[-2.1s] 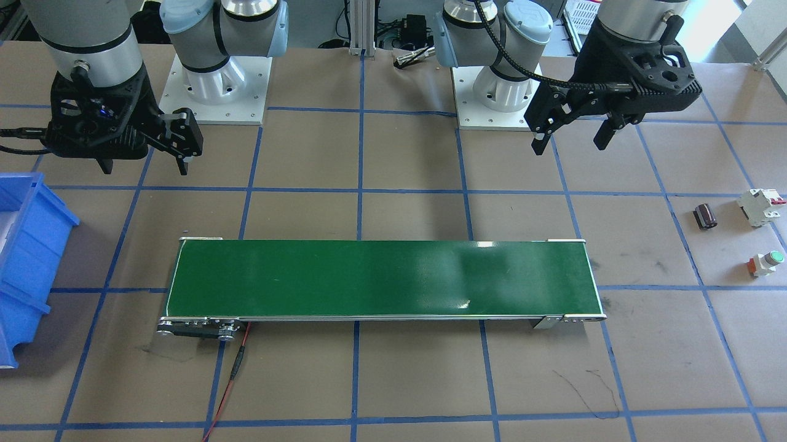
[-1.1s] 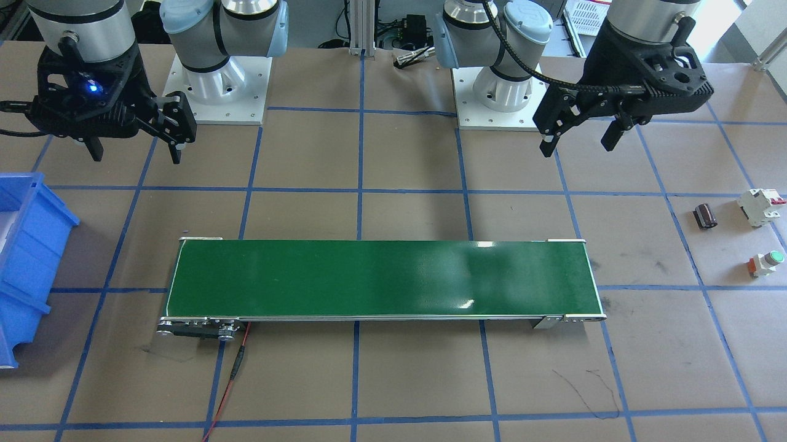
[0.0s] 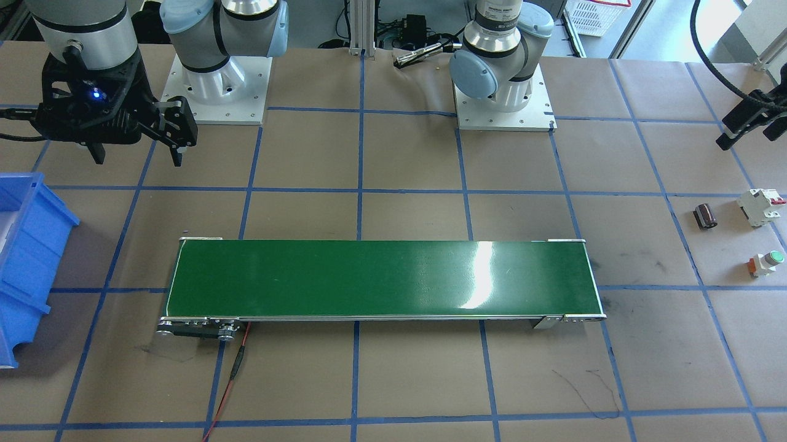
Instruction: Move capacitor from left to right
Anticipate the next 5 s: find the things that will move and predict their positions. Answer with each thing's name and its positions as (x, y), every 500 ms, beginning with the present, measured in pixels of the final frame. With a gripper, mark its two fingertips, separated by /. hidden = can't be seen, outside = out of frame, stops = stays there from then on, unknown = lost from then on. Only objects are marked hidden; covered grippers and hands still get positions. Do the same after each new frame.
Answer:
dark cylindrical capacitor: (705, 216) (705, 216) (705, 216) (705, 216) (705, 216) (705, 216) (711, 209) (719, 201) (709, 199) (666, 209) (623, 218)
robot's left gripper: (764, 139)/(721, 148) outside/(749, 170) outside/(747, 206) (753, 227)/(716, 221) (731, 226)/(696, 221) (718, 215)/(687, 212) (709, 212)/(691, 210) (710, 204)/(697, 202) (715, 188)/(700, 187) (662, 199)/(646, 198) (624, 207)/(608, 206)
robot's right gripper: (177, 165)/(106, 162) (178, 165)/(107, 163) (179, 165)/(109, 162) (181, 165)/(111, 163) (183, 165)/(113, 163) (184, 165)/(114, 163) (193, 178)/(123, 178) (231, 224)/(170, 228) (246, 252)/(190, 254) (259, 258)/(208, 260) (267, 266)/(219, 266)

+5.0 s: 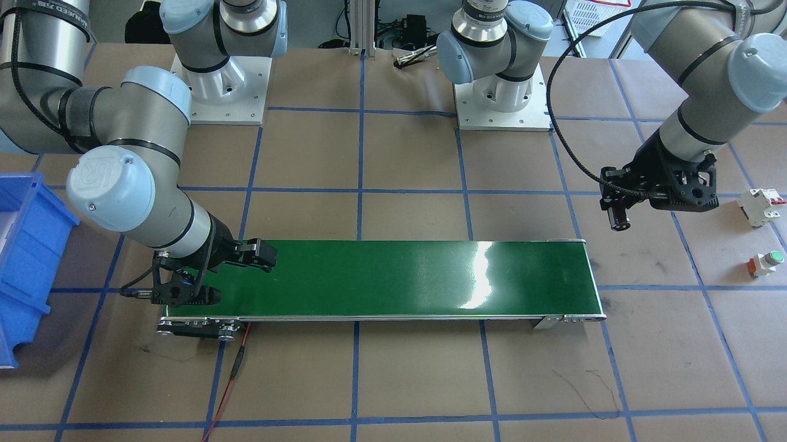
dark cylindrical capacitor: (619, 219) (609, 223) (595, 235) (578, 256) (569, 264) (562, 268) (559, 271) (557, 272) (554, 273) (548, 274) (547, 274)
robot's left gripper: (621, 207)/(604, 206) (609, 210)/(592, 209) (599, 217)/(583, 216) (582, 244)/(566, 243) (564, 257)/(548, 255) (561, 260)/(546, 258) (559, 261)/(544, 259) (558, 262)/(543, 260) (557, 263)/(542, 261) (557, 264)/(538, 261) (571, 260)/(530, 255)
robot's right gripper: (268, 267)/(220, 266) (270, 267)/(223, 267) (270, 267)/(223, 266) (268, 264)/(221, 264) (266, 262)/(218, 262) (260, 244)/(210, 244) (262, 241)/(212, 241) (260, 235)/(208, 235) stops

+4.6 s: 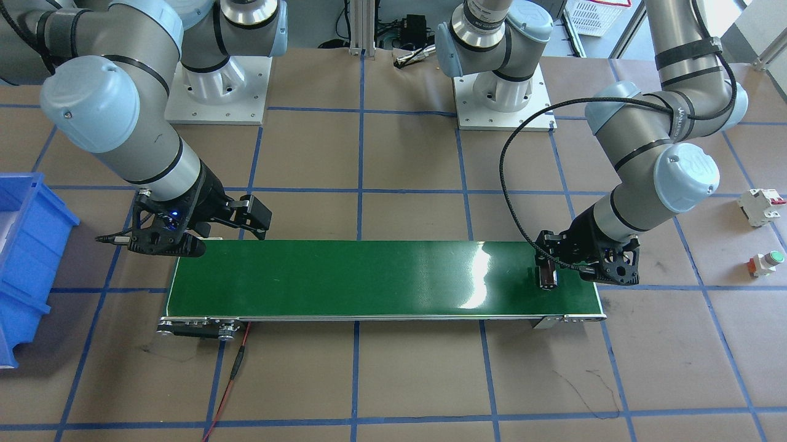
robot's left gripper: (557, 263)/(538, 261) (571, 259)/(530, 255) (579, 224)/(537, 226) (593, 187)/(548, 197) stops

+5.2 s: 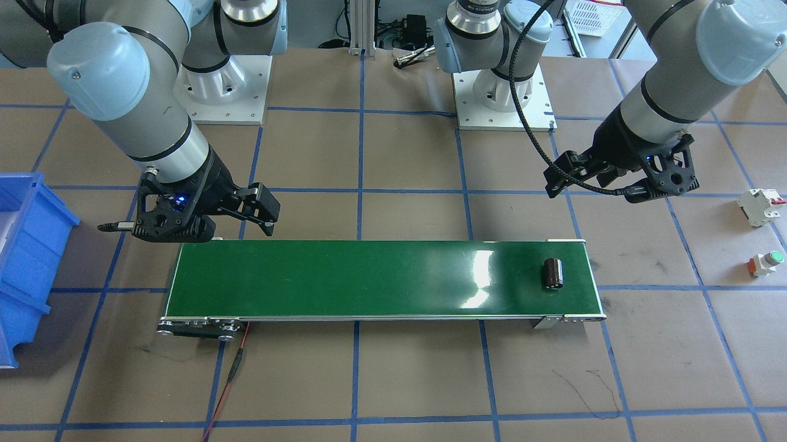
dark cylindrical capacitor: (553, 273) (533, 271) (513, 270) (479, 270) (441, 270) (399, 270) (355, 269) (314, 269) (274, 268) (236, 266) (204, 264)
robot's left gripper: (597, 183)/(551, 193) (597, 183)/(551, 193) (597, 183)/(551, 193) (598, 184)/(551, 194) (598, 184)/(551, 193) (598, 184)/(551, 193) (598, 184)/(551, 193) (610, 179)/(561, 190) (636, 156)/(585, 170) (605, 163)/(557, 170) (599, 166)/(551, 170)
robot's right gripper: (269, 231)/(216, 231) (270, 231)/(217, 230) (272, 230)/(219, 230) (286, 236)/(236, 238) (303, 249)/(258, 253) (293, 231)/(248, 234) (293, 256)/(247, 258) (296, 253)/(253, 252) (297, 249)/(254, 248) (256, 272)/(235, 272) (206, 258)/(187, 258)

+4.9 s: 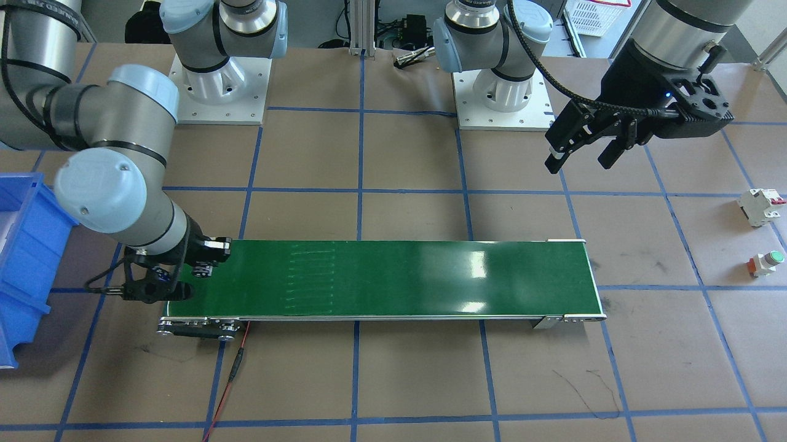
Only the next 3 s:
robot's left gripper: (600, 166)/(551, 170) (600, 164)/(552, 169) (602, 154)/(548, 162) (551, 158)/(495, 165) stops
robot's right gripper: (217, 262)/(199, 262) (84, 242)/(62, 244) outside outside outside outside (44, 222)/outside

